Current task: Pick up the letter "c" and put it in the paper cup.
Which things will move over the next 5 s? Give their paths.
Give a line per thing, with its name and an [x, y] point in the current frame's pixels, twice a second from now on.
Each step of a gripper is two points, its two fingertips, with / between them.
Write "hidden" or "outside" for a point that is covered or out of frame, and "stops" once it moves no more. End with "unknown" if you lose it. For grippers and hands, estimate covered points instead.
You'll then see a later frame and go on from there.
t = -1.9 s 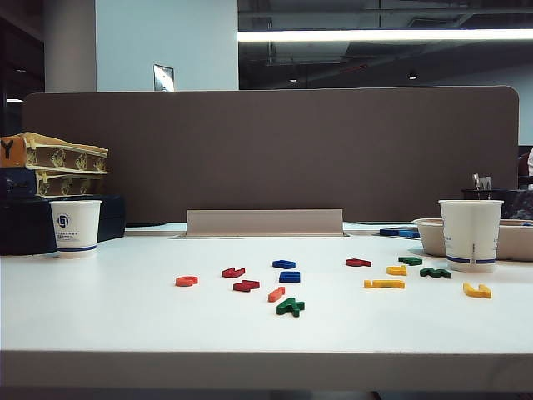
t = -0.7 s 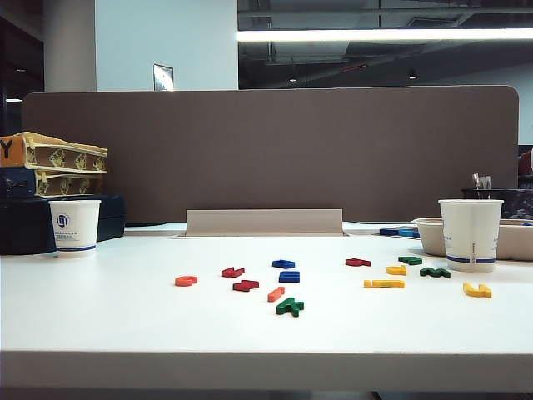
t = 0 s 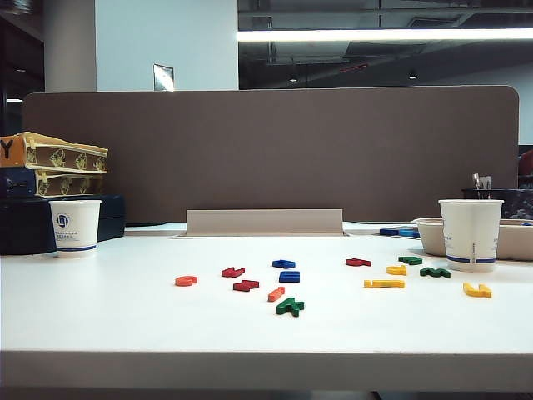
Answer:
robot's left gripper: [24, 3]/[25, 2] [93, 54]/[95, 54] [105, 102]/[106, 101] [138, 158]/[139, 157] [144, 183]/[149, 182] [166, 194]/[171, 195] [172, 239]/[182, 243] [192, 221]/[204, 226] [185, 236]/[197, 240] [181, 253]/[196, 260] [180, 261]/[194, 268]
robot's right gripper: outside [481, 14]/[483, 15] [468, 72]/[473, 74] [464, 118]/[471, 121] [445, 135]/[452, 138] [416, 132]/[422, 134] [407, 108]/[415, 111] [377, 108]/[386, 112] [376, 110]/[385, 113] [376, 121]/[385, 125] [376, 122]/[386, 125]

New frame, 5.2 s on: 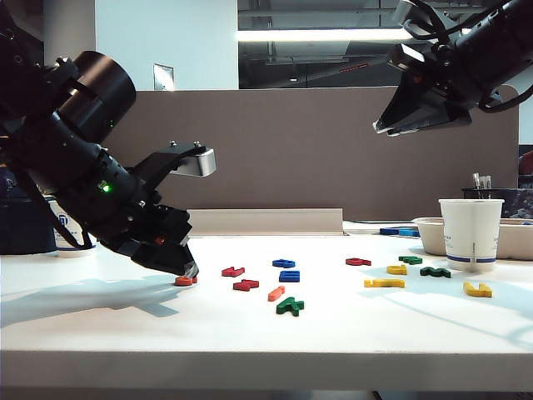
robot's left gripper: [180, 265]/[195, 272] [186, 261]/[201, 268] [179, 270]/[196, 275] [181, 271]/[198, 275] [179, 275]/[195, 280] [180, 276]/[195, 280] [192, 252]/[207, 255] [196, 241]/[211, 243] [188, 255]/[204, 258] [181, 266]/[197, 269] [177, 271]/[194, 274]
robot's right gripper: [377, 124]/[386, 128] [377, 125]/[386, 129] [378, 126]/[387, 129] [379, 126]/[388, 129] [379, 126]/[389, 129] [380, 127]/[389, 130] [380, 128]/[390, 130] [389, 124]/[399, 126] stops

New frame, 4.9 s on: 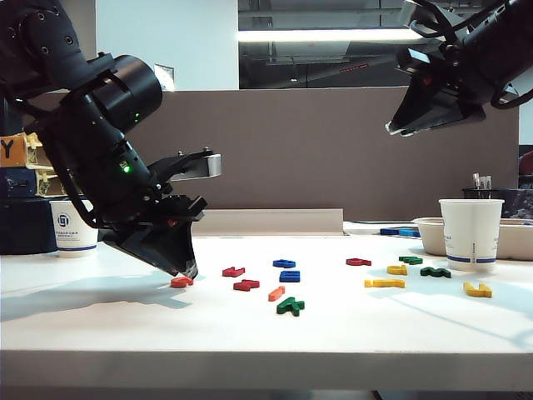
robot's left gripper: [177, 271]/[193, 274] [175, 275]/[191, 278] [178, 279]/[194, 282] [183, 281]/[199, 284] [173, 281]/[189, 284] [175, 281]/[184, 283] [176, 280]/[187, 282] [178, 276]/[194, 279] [182, 271]/[198, 274] [183, 270]/[199, 273] [182, 264]/[198, 268]

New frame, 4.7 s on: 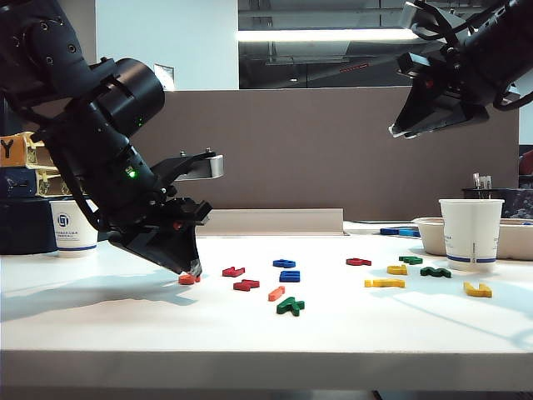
orange letter c: [189, 279] [184, 280] [181, 281] [179, 282] stops
robot's left gripper: [181, 269]/[197, 273] [181, 269]/[197, 272] [179, 275]/[195, 278] [181, 275]/[193, 278] [180, 267]/[192, 269] [183, 252]/[196, 253] [167, 253]/[188, 255] [168, 256]/[188, 259] [166, 257]/[187, 261] [168, 259]/[193, 263] [163, 273]/[188, 277]
robot's right gripper: [393, 129]/[403, 131] [393, 129]/[403, 131] [393, 130]/[403, 132] [393, 130]/[403, 132] [393, 130]/[403, 132] [395, 122]/[405, 124] [396, 122]/[406, 123] [396, 119]/[406, 121] [397, 120]/[406, 122] [401, 118]/[411, 119] [402, 119]/[412, 120]

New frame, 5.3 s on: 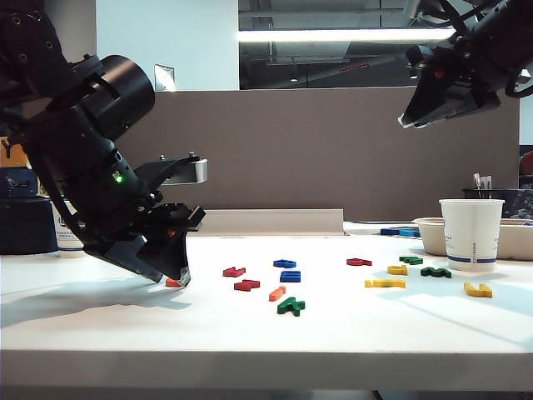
orange letter c: [177, 282] [177, 282] [175, 281] [177, 279] [214, 270] [232, 265] stops
dark red letter: [233, 273] [233, 273] [233, 273] [233, 273] [238, 273] [245, 273] stops
robot's left gripper: [160, 278]/[185, 282] [159, 278]/[186, 281] [159, 279]/[184, 282] [161, 280]/[179, 282] [164, 280]/[178, 282] [166, 278]/[180, 279] [187, 228]/[218, 225] [190, 227]/[221, 220] [213, 221]/[242, 215] [216, 241]/[240, 244] [221, 252]/[245, 255]

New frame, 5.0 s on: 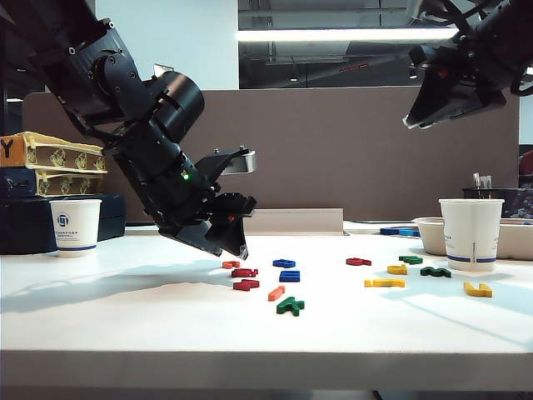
robot's left gripper: [221, 252]/[245, 255] [224, 259]/[242, 262] [228, 263]/[247, 266] [233, 263]/[242, 265] [232, 262]/[241, 264] [241, 230]/[248, 230] [239, 233]/[245, 233] [229, 138]/[229, 138] [199, 67]/[200, 66] [161, 3]/[162, 3] outside
robot's right gripper: [407, 120]/[417, 121] [407, 121]/[417, 122] [408, 122]/[418, 123] [409, 122]/[419, 123] [409, 122]/[419, 123] [409, 122]/[419, 123] [409, 122]/[419, 123] [421, 83]/[425, 84] [457, 6]/[464, 7] outside outside

